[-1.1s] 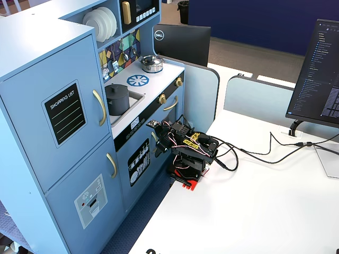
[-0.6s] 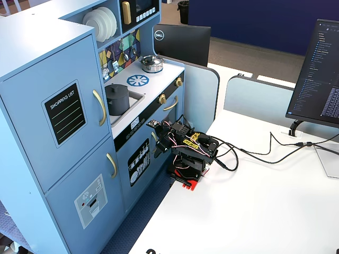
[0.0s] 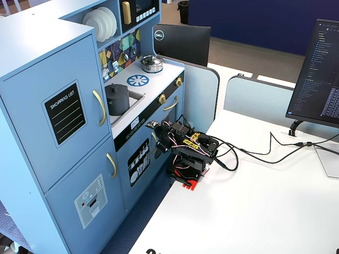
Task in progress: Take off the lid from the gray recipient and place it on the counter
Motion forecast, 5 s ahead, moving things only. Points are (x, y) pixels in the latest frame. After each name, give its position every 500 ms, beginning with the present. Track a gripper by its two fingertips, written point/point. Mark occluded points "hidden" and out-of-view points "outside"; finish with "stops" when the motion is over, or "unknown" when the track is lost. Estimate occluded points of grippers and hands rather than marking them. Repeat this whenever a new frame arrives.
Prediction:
gray pot lid: (115, 91) (115, 91) (115, 91) (115, 91) (115, 91) (115, 91) (115, 91) (115, 91) (115, 90) (115, 87) (132, 74)
black robot gripper: (155, 158)/(156, 157) (142, 132)/(144, 130) (134, 117)/(138, 114) (126, 101)/(131, 98) (118, 93)/(126, 87) (113, 93)/(122, 85) (109, 93)/(119, 85) (107, 94)/(115, 87) (108, 91)/(112, 87) (109, 86)/(110, 84) (128, 72)/(130, 70)

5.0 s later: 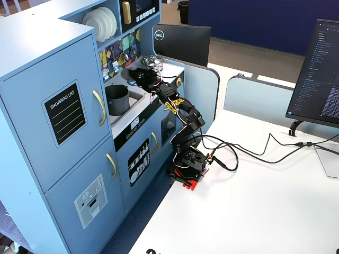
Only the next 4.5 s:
gray pot lid: (132, 74) (148, 69) (148, 77) (148, 84) stops
black robot gripper: (128, 72)/(130, 70) (145, 66)/(147, 65) (144, 75)/(146, 74) (143, 82)/(145, 81) (139, 86)/(145, 84) (134, 88)/(146, 83) (139, 84)/(154, 79) (146, 106)/(155, 103) (152, 134)/(154, 132) (155, 151)/(156, 150)

